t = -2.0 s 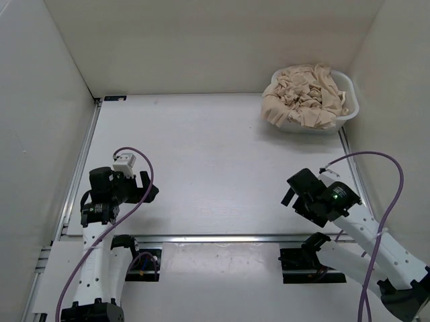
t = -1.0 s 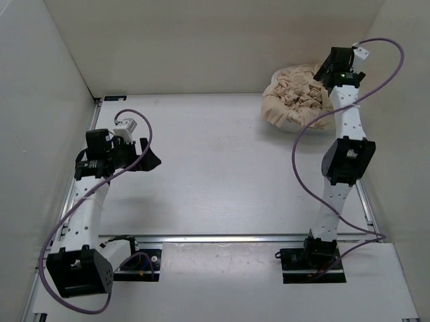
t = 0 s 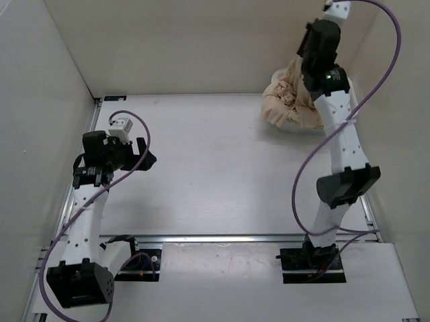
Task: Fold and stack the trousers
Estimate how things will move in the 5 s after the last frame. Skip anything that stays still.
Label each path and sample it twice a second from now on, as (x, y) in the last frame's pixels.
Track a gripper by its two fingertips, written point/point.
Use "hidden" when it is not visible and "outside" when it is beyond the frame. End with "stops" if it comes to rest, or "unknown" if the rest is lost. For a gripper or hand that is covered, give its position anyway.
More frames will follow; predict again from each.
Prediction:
beige trousers: (300, 94) (199, 132) (198, 157) (198, 163) (198, 163) (200, 159) (225, 159) (219, 161) (216, 161) (205, 161) (207, 188)
robot's left gripper: (136, 156)/(155, 158) (113, 138)/(136, 139) (125, 144)/(147, 145) (158, 189)/(176, 193) (160, 187)/(160, 187) (150, 172)/(151, 172) (139, 181)/(139, 181) (127, 179)/(128, 179) (122, 178)/(122, 178) (106, 169)/(106, 169) (81, 158)/(83, 157)
robot's right gripper: (312, 39)/(312, 39) (210, 46)/(210, 46) (207, 111)/(232, 108) (254, 152)/(273, 158) (231, 157)/(248, 162) (252, 161)/(252, 161) (284, 113)/(284, 113) (259, 146)/(276, 149) (274, 150)/(287, 157) (279, 154)/(279, 154) (309, 180)/(309, 180)

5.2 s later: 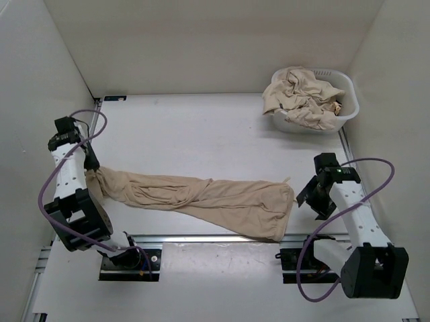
beige trousers: (208, 200) (208, 200) (209, 198) (208, 179) (191, 140) (205, 191) (205, 185) (203, 159) (200, 158) (195, 172) (196, 171)
robot's left gripper: (85, 174)/(94, 170) (88, 186)/(106, 179) (92, 199)/(114, 191) (109, 185)/(110, 185) (85, 156)/(93, 154) (89, 186)/(110, 179) (126, 173)/(145, 172) (114, 163)/(114, 163) (103, 141)/(103, 140) (99, 144)/(104, 143) (93, 153)/(99, 150)
robot's right gripper: (301, 206)/(316, 217) (286, 183)/(298, 196) (277, 206)/(278, 208) (283, 137)/(283, 137) (307, 160)/(307, 160) (305, 198)/(305, 198) (308, 200)/(308, 200) (314, 158)/(314, 158) (311, 164)/(311, 164) (312, 167)/(312, 167) (309, 164)/(309, 164)

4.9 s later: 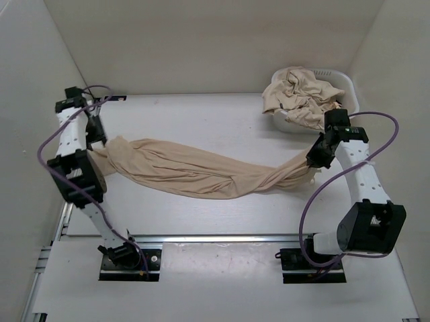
beige trousers: (196, 171) (197, 171) (204, 165) (214, 156) (192, 176) (187, 186) (187, 186) (187, 186) (190, 182) (196, 176) (200, 172)
robot's left gripper: (94, 149)/(105, 146) (121, 182)/(130, 178) (124, 173)/(126, 172) (96, 150)/(96, 150) (97, 211)/(99, 210) (78, 218)/(94, 211) (72, 209)/(91, 199) (90, 213)/(90, 212) (54, 179)/(54, 179) (90, 170)/(90, 170) (85, 161)/(105, 156)
robot's right gripper: (309, 165)/(309, 165) (310, 167)/(310, 167) (315, 168)/(315, 168) (325, 140)/(325, 140) (315, 190)/(315, 190) (309, 199)/(319, 208) (311, 190)/(327, 208) (310, 201)/(310, 201) (332, 169)/(332, 169) (325, 169)/(325, 169) (323, 167)/(323, 167)

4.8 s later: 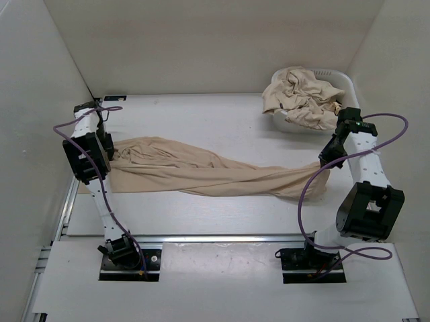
beige trousers: (200, 172) (200, 172) (200, 172) (201, 171) (202, 171) (202, 171) (203, 171) (202, 175) (205, 188) (207, 195) (207, 197)
robot's left gripper: (95, 165)/(109, 162) (72, 186)/(92, 176) (79, 191)/(97, 182) (79, 192)/(96, 180) (87, 188)/(100, 178) (92, 189)/(97, 186) (90, 180)/(90, 180) (71, 161)/(71, 161) (86, 214)/(86, 214) (76, 223)/(76, 223) (75, 182)/(94, 173)
robot's right gripper: (323, 168)/(323, 168) (322, 168)/(322, 168) (322, 167)/(322, 167) (329, 165)/(329, 165) (332, 163)/(332, 163) (330, 162)/(330, 162) (328, 146)/(328, 146) (335, 138)/(335, 138) (325, 222)/(325, 222) (344, 231)/(345, 233) (353, 186)/(363, 204)

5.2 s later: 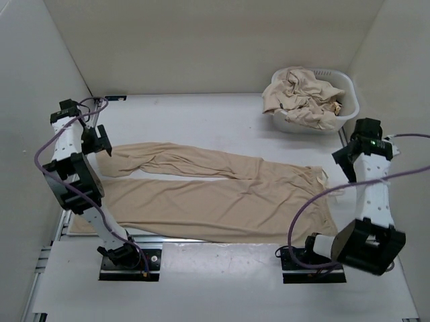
beige trousers: (207, 197) (207, 197) (207, 197) (207, 197) (208, 197) (208, 196) (206, 200) (206, 202) (207, 206) (203, 201) (203, 197)
robot's left gripper: (89, 163)/(109, 155) (95, 155)/(113, 148) (96, 155)/(114, 148) (94, 147)/(111, 139) (108, 151)/(109, 150) (92, 140)/(92, 140) (73, 169)/(73, 169) (67, 171)/(67, 171) (59, 194)/(59, 194) (63, 142)/(63, 142) (56, 149)/(56, 149)
robot's right gripper: (339, 164)/(350, 181) (311, 156)/(320, 170) (312, 171)/(313, 173) (317, 173)/(317, 173) (321, 168)/(321, 168) (334, 146)/(334, 146) (336, 190)/(336, 190) (339, 188)/(339, 188) (348, 207)/(348, 207) (350, 168)/(350, 168) (351, 176)/(351, 176)

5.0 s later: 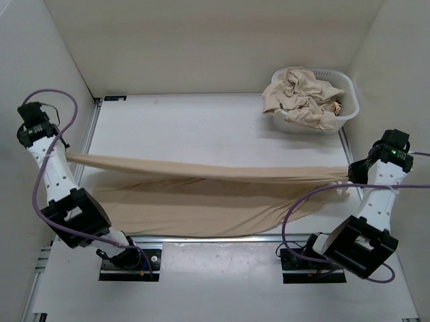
beige trousers: (203, 197) (212, 205) (212, 205) (213, 204) (218, 193) (220, 184) (220, 185) (219, 188) (203, 188) (191, 191) (188, 191)
robot's left gripper: (56, 155)/(56, 155) (75, 223)/(75, 223) (65, 234)/(80, 221) (97, 212)/(110, 207) (102, 194)/(113, 192) (103, 189)/(115, 188) (103, 189)/(115, 188) (107, 189)/(124, 187) (115, 187)/(131, 189) stops
robot's right gripper: (351, 179)/(351, 179) (345, 215)/(345, 215) (346, 207)/(354, 222) (320, 193)/(321, 194) (312, 180)/(312, 180) (321, 167)/(338, 181) (321, 178)/(332, 185) (344, 184)/(344, 184) (257, 153)/(257, 153) (226, 169)/(226, 169) (183, 192)/(200, 184)

